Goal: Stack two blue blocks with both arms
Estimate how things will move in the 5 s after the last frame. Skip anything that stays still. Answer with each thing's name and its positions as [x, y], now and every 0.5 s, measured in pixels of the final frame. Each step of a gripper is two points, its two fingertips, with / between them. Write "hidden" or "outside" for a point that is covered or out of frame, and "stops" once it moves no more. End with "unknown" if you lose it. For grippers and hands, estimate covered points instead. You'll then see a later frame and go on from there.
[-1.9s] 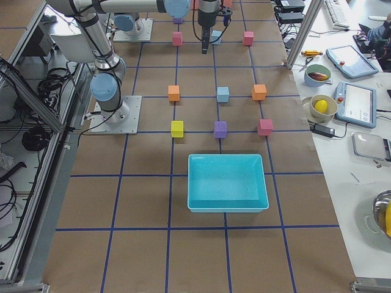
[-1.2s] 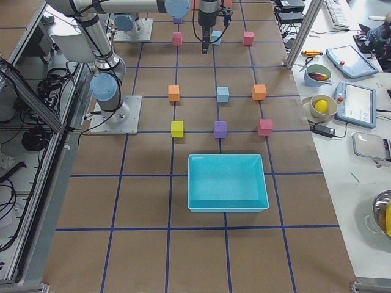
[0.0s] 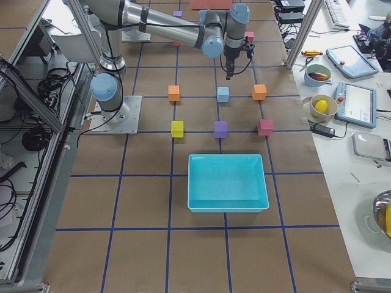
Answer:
light blue block: [223, 95] [223, 95] [223, 95] [222, 89] [220, 80] [218, 70] [214, 64] [206, 61] [202, 62] stops
robot's left gripper: outside outside outside outside outside outside [217, 3]/[215, 11] [221, 12]/[219, 19] [222, 20]/[221, 28] [217, 30]/[217, 38] [215, 34]/[215, 39]
robot's right gripper: [227, 66]/[228, 79] [228, 78]/[228, 90] [225, 84]/[225, 96] [223, 89]/[223, 100] [225, 89]/[225, 97] [222, 69]/[222, 76] [212, 57]/[211, 64] [204, 58]/[203, 65] [201, 60]/[200, 66] [202, 60]/[201, 66] [205, 57]/[203, 67]

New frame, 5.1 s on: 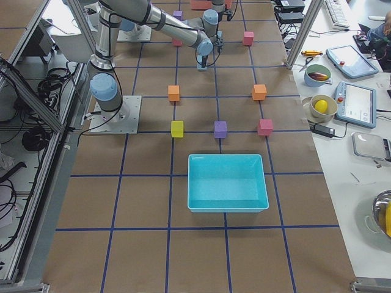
light blue block: [216, 37] [216, 39] [215, 41] [214, 44] [210, 47] [206, 51] [204, 52] stops
robot's left gripper: [216, 34]/[215, 39] [220, 30]/[220, 35] [217, 33]/[217, 37] [212, 41]/[212, 45] [207, 45]/[206, 50] [204, 48]/[204, 52] [202, 49]/[201, 54] [202, 51]/[201, 55] [202, 49]/[201, 57] [203, 42]/[203, 50] [210, 10]/[209, 18]
robot's right gripper: [205, 56]/[203, 67] [214, 51]/[212, 62] [217, 49]/[216, 61] [213, 49]/[211, 60] [216, 45]/[214, 56] [217, 43]/[215, 54] [216, 40]/[214, 52] stops

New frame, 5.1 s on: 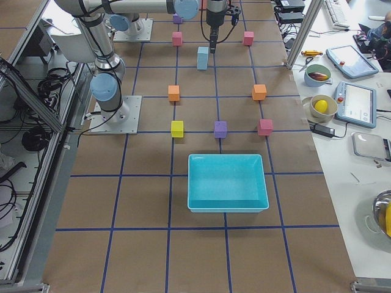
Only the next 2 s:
robot's left gripper: [211, 6]/[210, 13] outside outside outside outside

